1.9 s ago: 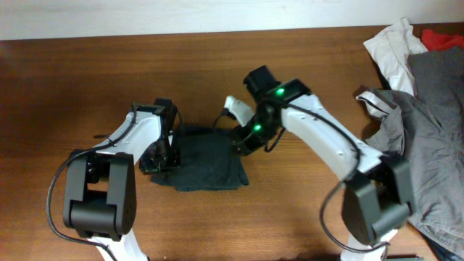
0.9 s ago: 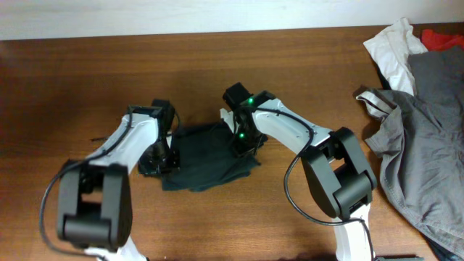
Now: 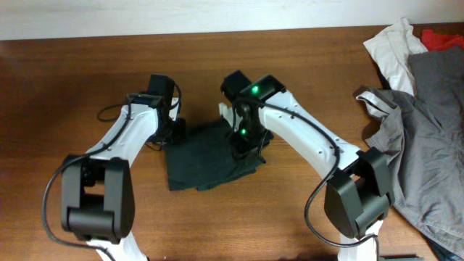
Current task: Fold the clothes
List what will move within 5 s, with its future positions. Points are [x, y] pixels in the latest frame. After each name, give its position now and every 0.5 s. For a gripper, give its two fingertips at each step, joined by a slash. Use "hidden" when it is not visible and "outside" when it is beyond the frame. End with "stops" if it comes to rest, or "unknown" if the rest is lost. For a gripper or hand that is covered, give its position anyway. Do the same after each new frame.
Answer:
dark green folded garment: [211, 156] [199, 165] [199, 168] [199, 170] [199, 173] [186, 168] [123, 144] [98, 136] [88, 133] [80, 133] [73, 133]
robot's left gripper: [168, 138]/[178, 138] [165, 176]/[165, 176] [169, 199]/[169, 199] [156, 151]/[187, 151] [171, 147]/[197, 150] [184, 151]/[185, 151] [96, 134]/[98, 133] [51, 126]/[74, 116] [93, 107]/[124, 99] [113, 154]/[144, 147] [91, 162]/[122, 149]
robot's right gripper: [235, 159]/[246, 153] [239, 180]/[251, 174] [238, 162]/[252, 154] [254, 151]/[268, 145] [260, 144]/[275, 137] [264, 145]/[279, 138] stops

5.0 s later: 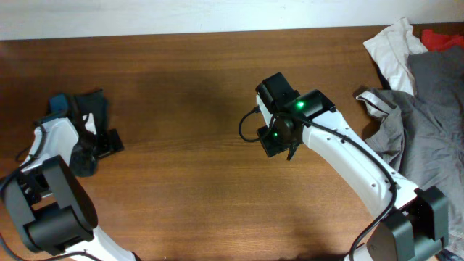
robot's left gripper: [91, 162]/[122, 149] [126, 131]/[159, 126] [131, 144]/[167, 141] [119, 150]/[159, 149] [109, 175]/[152, 176] [112, 186]/[154, 186] stops
robot's right gripper: [267, 146]/[282, 140] [250, 133]/[282, 124] [303, 136]/[337, 140] [324, 143]/[363, 140] [337, 178]/[379, 174] [336, 182]/[378, 179] [337, 195]/[380, 191] [328, 165]/[368, 160] [319, 160]/[356, 155] stops

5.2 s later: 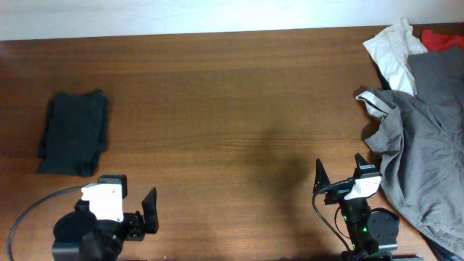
robot's left gripper: [109, 189]/[153, 190] [118, 202]/[159, 203] [98, 212]/[138, 203] [83, 192]/[126, 178] [77, 168]/[122, 155] [120, 161]/[160, 163] [129, 164]/[167, 168] [124, 165]/[163, 167] stops

